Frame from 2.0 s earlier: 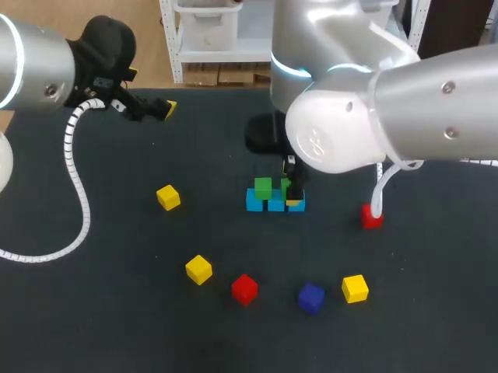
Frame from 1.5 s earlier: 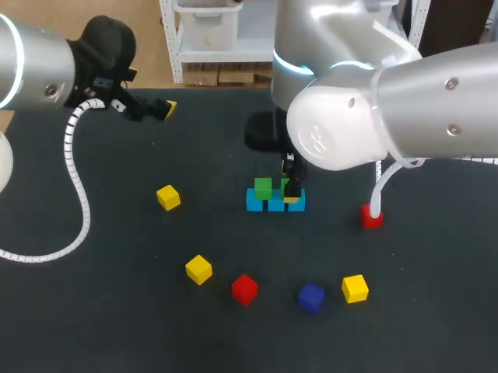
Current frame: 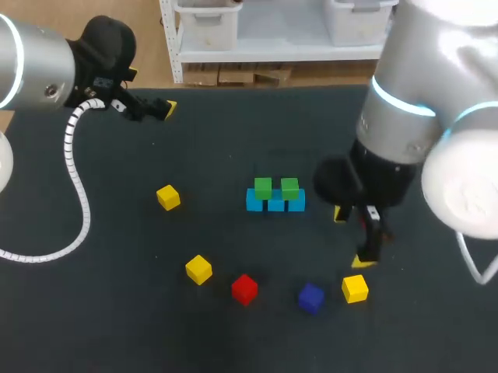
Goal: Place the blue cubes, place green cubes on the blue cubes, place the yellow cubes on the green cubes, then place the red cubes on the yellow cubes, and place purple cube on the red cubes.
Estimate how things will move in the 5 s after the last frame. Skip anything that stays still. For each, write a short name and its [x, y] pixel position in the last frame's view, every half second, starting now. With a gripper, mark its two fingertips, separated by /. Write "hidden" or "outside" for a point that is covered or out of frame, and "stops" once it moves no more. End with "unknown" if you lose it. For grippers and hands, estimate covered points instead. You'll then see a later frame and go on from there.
yellow cube: [355, 288] [355, 288] [355, 285] [356, 280] [343, 242] [321, 190] [299, 177] [285, 176] [279, 175] stops
robot's right gripper: [358, 263]/[341, 221] [364, 303]/[349, 258] [364, 311]/[349, 265] [356, 296]/[351, 279] [355, 231]/[354, 215] [320, 197]/[319, 182] [299, 182]/[298, 169] [282, 184]/[282, 172] [279, 181]/[279, 169] stops

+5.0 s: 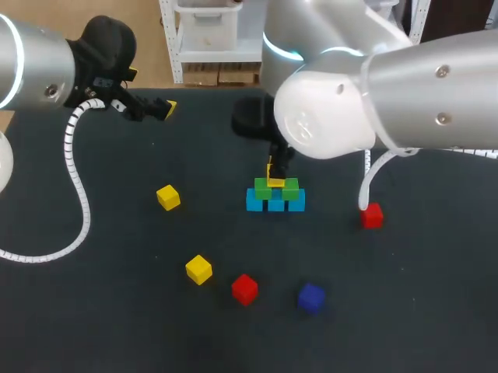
robot's right gripper: [275, 182]/[275, 170] [276, 182]/[275, 170] [275, 193]/[275, 162] [277, 186]/[277, 165] [278, 182]/[278, 169] [280, 184]/[280, 171] [279, 190]/[279, 169] stops

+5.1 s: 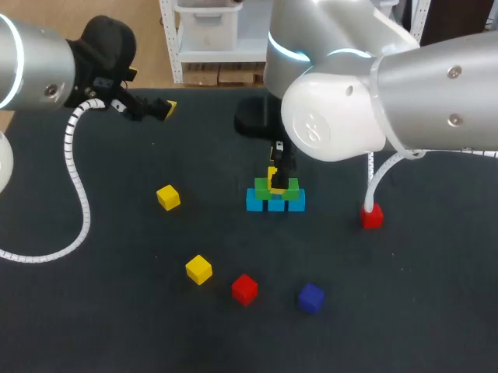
robot's left gripper: [134, 76]/[169, 106] [134, 76]/[169, 106] [134, 76]/[169, 106] [134, 76]/[169, 106] [134, 76]/[169, 106] [134, 76]/[169, 106] [134, 76]/[169, 106] [146, 88]/[179, 121] [160, 135]/[194, 170] [158, 156]/[187, 188] [158, 180]/[184, 205]
robot's right gripper: [277, 191]/[277, 162] [278, 188]/[279, 155] [303, 165]/[310, 129] [338, 133]/[355, 105] [363, 108]/[386, 86] [374, 108]/[398, 88] stops

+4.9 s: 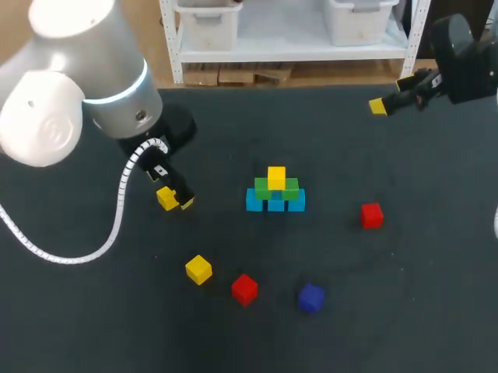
yellow cube: [168, 197] [168, 197] [168, 197] [169, 199] [184, 187] [214, 161] [237, 154] [252, 164] [258, 179] stops
robot's left gripper: [157, 178]/[184, 204] [154, 185]/[181, 208] [159, 188]/[185, 212] [162, 195]/[174, 207] [176, 183]/[184, 193] [208, 150]/[210, 163] [237, 144]/[237, 156] [247, 156]/[247, 168] [254, 169]/[254, 182] stops

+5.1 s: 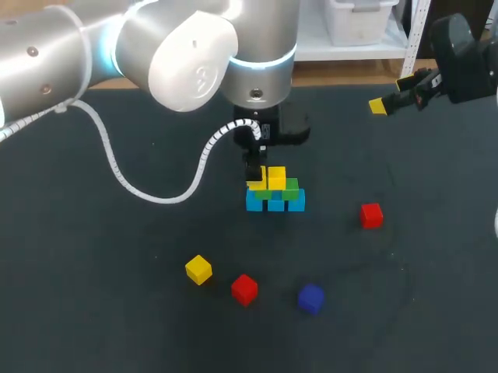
robot's left gripper: [253, 169]/[253, 182] [253, 169]/[253, 182] [255, 170]/[255, 182] [256, 171]/[255, 183] [256, 167]/[255, 188] [255, 162]/[256, 186] [256, 166]/[257, 181] [256, 162]/[256, 184] [236, 143]/[247, 181] [204, 160]/[224, 196] [187, 211]/[217, 243]

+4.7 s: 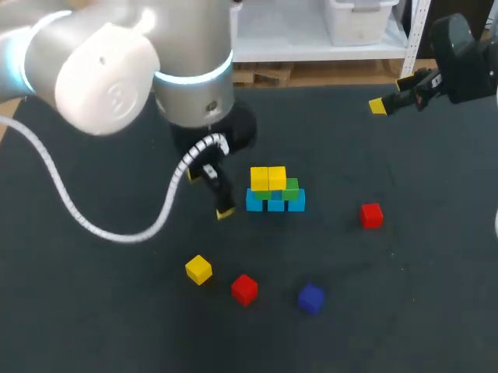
yellow cube: [198, 270] [198, 270] [198, 270] [194, 268] [189, 267] [205, 242] [242, 205] [282, 179] [302, 178] [314, 185] [328, 195]
robot's left gripper: [196, 177]/[220, 211] [183, 220]/[215, 251] [179, 237]/[209, 265] [185, 246]/[209, 267] [191, 254]/[201, 263] [200, 238]/[208, 249] [256, 185]/[259, 199] [288, 160]/[285, 174] [328, 171]/[324, 185] [347, 162]/[340, 183] [330, 121]/[324, 165]

